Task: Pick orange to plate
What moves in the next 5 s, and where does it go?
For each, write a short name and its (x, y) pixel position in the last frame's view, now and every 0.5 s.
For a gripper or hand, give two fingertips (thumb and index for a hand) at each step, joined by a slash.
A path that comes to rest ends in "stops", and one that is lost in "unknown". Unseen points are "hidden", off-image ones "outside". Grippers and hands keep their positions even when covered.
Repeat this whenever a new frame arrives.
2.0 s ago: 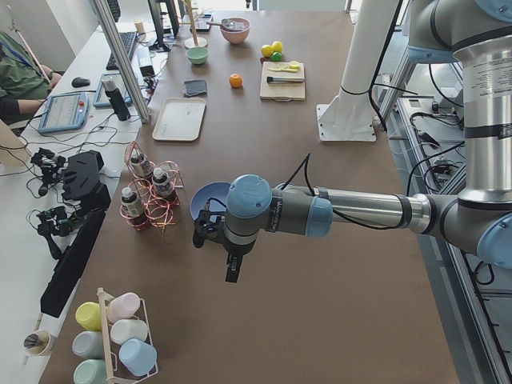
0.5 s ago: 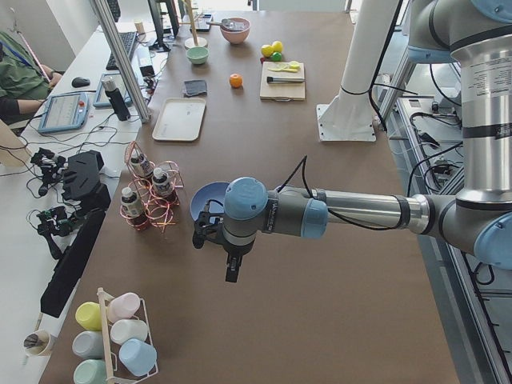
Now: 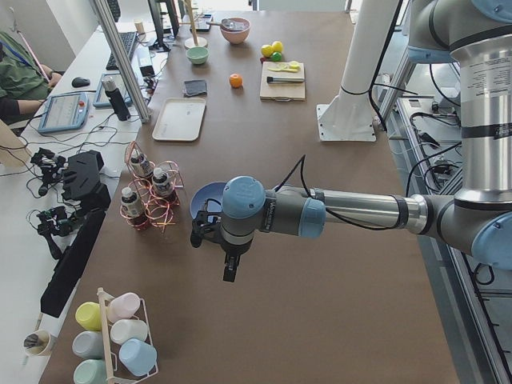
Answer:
hand on the left: (46, 100)/(50, 103) (46, 100)/(50, 103) (46, 100)/(50, 103) (46, 100)/(50, 103) (46, 100)/(50, 103) (46, 100)/(50, 103) (46, 100)/(50, 103) (46, 100)/(50, 103) (46, 100)/(50, 103) (46, 100)/(50, 103) (54, 80)/(58, 84)
hand on the right: (53, 75)/(50, 86) (53, 75)/(50, 86) (53, 75)/(50, 86) (53, 75)/(50, 86) (53, 75)/(50, 86) (53, 75)/(50, 86) (53, 75)/(50, 86) (53, 76)/(50, 87) (53, 76)/(51, 87) (53, 77)/(51, 87) (56, 72)/(58, 79)
robot's left gripper: (229, 275)/(235, 246) (227, 275)/(234, 245) (224, 275)/(231, 245) (223, 278)/(230, 248) (220, 279)/(227, 250) (218, 279)/(225, 250) (211, 287)/(221, 258) (214, 288)/(223, 259) (221, 260)/(228, 233) (214, 244)/(220, 222) (207, 237)/(214, 216)

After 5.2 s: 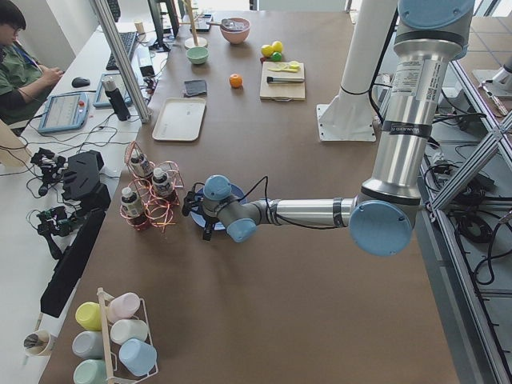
blue plate: (218, 206) (219, 204) (219, 202) (221, 193) (226, 162) (230, 131) (238, 116) (246, 115) stops
hand on the left: (58, 69)/(63, 73) (58, 69)/(63, 73) (58, 69)/(63, 73) (57, 70)/(63, 74) (57, 70)/(62, 74) (56, 70)/(62, 74) (51, 66)/(58, 72) (44, 59)/(51, 67) (41, 60)/(48, 67) (39, 60)/(45, 67) (38, 61)/(43, 66)
hand on the right: (58, 70)/(62, 75) (58, 70)/(62, 75) (58, 70)/(62, 76) (57, 70)/(61, 76) (56, 70)/(60, 76) (56, 70)/(60, 77) (53, 72)/(57, 80) (49, 74)/(54, 86) (45, 74)/(49, 88) (41, 75)/(44, 90) (39, 75)/(42, 91)
robot's left gripper: (208, 237)/(214, 216) (210, 234)/(213, 224) (212, 223)/(212, 222) (207, 196)/(208, 195) (225, 166)/(225, 165) (236, 143)/(236, 142) (243, 131)/(243, 130) (251, 133)/(251, 132) (249, 134)/(247, 126) (249, 134)/(245, 117) (248, 135)/(244, 118)
robot's right gripper: (251, 12)/(252, 7) (252, 12)/(252, 7) (250, 12)/(251, 7) (246, 10)/(248, 6) (243, 23)/(243, 18) (235, 43)/(238, 38) (234, 60)/(237, 54) (235, 65)/(237, 59) (238, 72)/(240, 65) (236, 79)/(238, 71) (235, 84)/(238, 75)

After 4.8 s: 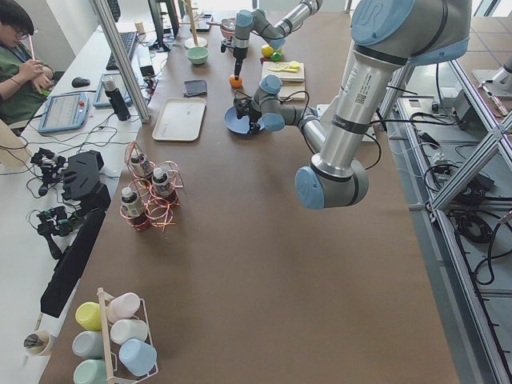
orange: (236, 81) (236, 81) (236, 81) (241, 88) (247, 95) (251, 102) (250, 108) (248, 114) stops
robot's left gripper: (249, 134)/(244, 118) (248, 135)/(244, 118) (246, 136)/(241, 120) (238, 150)/(238, 133) (227, 171)/(230, 152) (219, 205)/(223, 185) (217, 226)/(222, 203) (217, 230)/(222, 206) (221, 232)/(226, 208) (222, 246)/(229, 221) (219, 278)/(229, 250)
robot's right gripper: (235, 82)/(238, 74) (236, 86)/(238, 77) (235, 86)/(236, 79) (236, 80)/(237, 74) (248, 92)/(249, 85) (253, 109)/(253, 101) (248, 118)/(248, 110) (249, 122)/(248, 114) (242, 108)/(242, 97) (242, 59)/(241, 49) (243, 23)/(240, 15)

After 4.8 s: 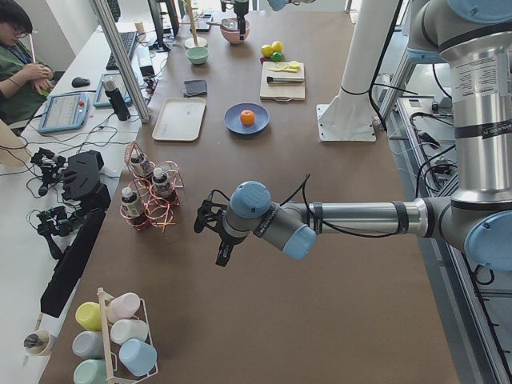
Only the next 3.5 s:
white stick with green handle: (33, 50) (35, 49) (36, 48) (31, 42) (26, 37) (25, 32) (28, 27) (30, 24)
hand on the left: (41, 66)/(50, 71) (40, 70)/(48, 76) (39, 73)/(47, 81) (37, 69)/(43, 77) (34, 66)/(39, 74) (31, 62)/(35, 70) (26, 58)/(32, 66) (23, 56)/(30, 63)
hand on the right: (38, 79)/(41, 93) (36, 71)/(35, 82) (33, 63)/(30, 71) (31, 49)/(30, 50) (29, 36)/(31, 28) (27, 27)/(29, 16) (26, 28)/(23, 20) (25, 29)/(20, 22)
robot's left gripper: (220, 264)/(229, 238) (220, 277)/(228, 249) (225, 272)/(233, 244) stops
robot's right gripper: (241, 37)/(239, 27) (245, 11)/(243, 4) (251, 3)/outside outside stops

